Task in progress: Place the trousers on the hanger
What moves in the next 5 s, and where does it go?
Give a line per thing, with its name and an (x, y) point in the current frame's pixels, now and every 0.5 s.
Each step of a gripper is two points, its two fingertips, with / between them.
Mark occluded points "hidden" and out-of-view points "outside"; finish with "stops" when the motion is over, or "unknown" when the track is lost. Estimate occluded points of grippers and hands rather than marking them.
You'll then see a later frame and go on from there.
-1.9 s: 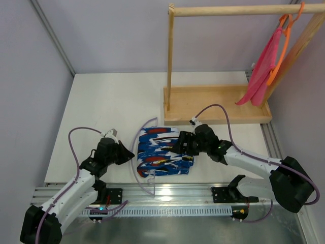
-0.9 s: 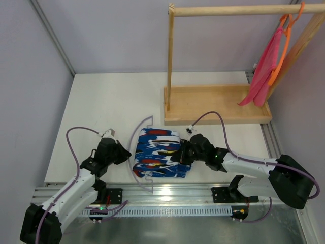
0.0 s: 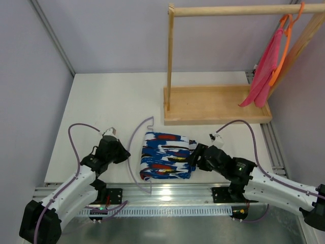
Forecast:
robot's left gripper: (129, 154)/(129, 154) (129, 155)/(129, 155) (129, 155)/(129, 155) (128, 155)/(129, 155) (131, 154)/(131, 154) (134, 152)/(134, 152) (134, 153)/(135, 153) (134, 154)/(134, 154) (133, 155)/(134, 155) (134, 156)/(134, 156) (136, 148)/(136, 148)
robot's right gripper: (186, 159)/(196, 162) (183, 147)/(193, 150) (185, 138)/(197, 140) (183, 145)/(184, 145) (191, 144)/(191, 144) (194, 145)/(198, 146) (172, 144)/(175, 143) (148, 176)/(151, 175) (154, 166)/(157, 165) (177, 157)/(180, 157) (162, 155)/(173, 152)

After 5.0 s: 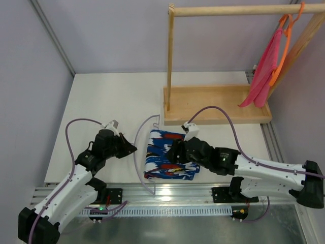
blue patterned trousers: (171, 155) (173, 154) (173, 153) (172, 152) (174, 152) (177, 151) (180, 149) (184, 142) (189, 130) (205, 112) (206, 89)
lilac plastic hanger: (145, 154) (146, 154) (145, 154) (143, 152) (150, 152) (160, 150) (175, 145) (189, 135) (198, 122) (214, 104) (217, 79)
robot's left gripper: (135, 148)/(136, 148) (138, 148)/(138, 148) (138, 147)/(139, 147) (139, 146)/(139, 146) (140, 136)/(144, 133) (143, 125)/(149, 121) (138, 108)/(147, 106) (141, 121)/(149, 119) (164, 115)/(170, 115) (184, 108)/(189, 109) (186, 104)/(192, 104)
robot's right gripper: (166, 155)/(176, 152) (137, 171)/(149, 163) (135, 164)/(144, 159) (141, 159)/(142, 159) (151, 155)/(153, 155) (160, 150)/(161, 150) (169, 145)/(170, 145) (187, 131)/(188, 131) (198, 119)/(199, 119) (213, 101)/(214, 101) (217, 71)/(219, 71)

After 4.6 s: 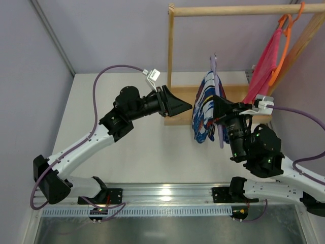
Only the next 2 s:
blue patterned trousers: (209, 108) (206, 85) (205, 73) (201, 69) (196, 61)
lilac plastic hanger: (217, 100) (216, 73) (214, 57) (210, 55) (207, 52)
robot's left gripper: (186, 105)/(192, 106) (185, 105)/(192, 105) (183, 106)/(189, 107) (177, 113)/(185, 115) (155, 106)/(170, 110)
robot's right gripper: (216, 95)/(217, 95) (217, 64)/(218, 64) (213, 43)/(214, 43) (208, 46)/(218, 52) (213, 100)/(231, 103)

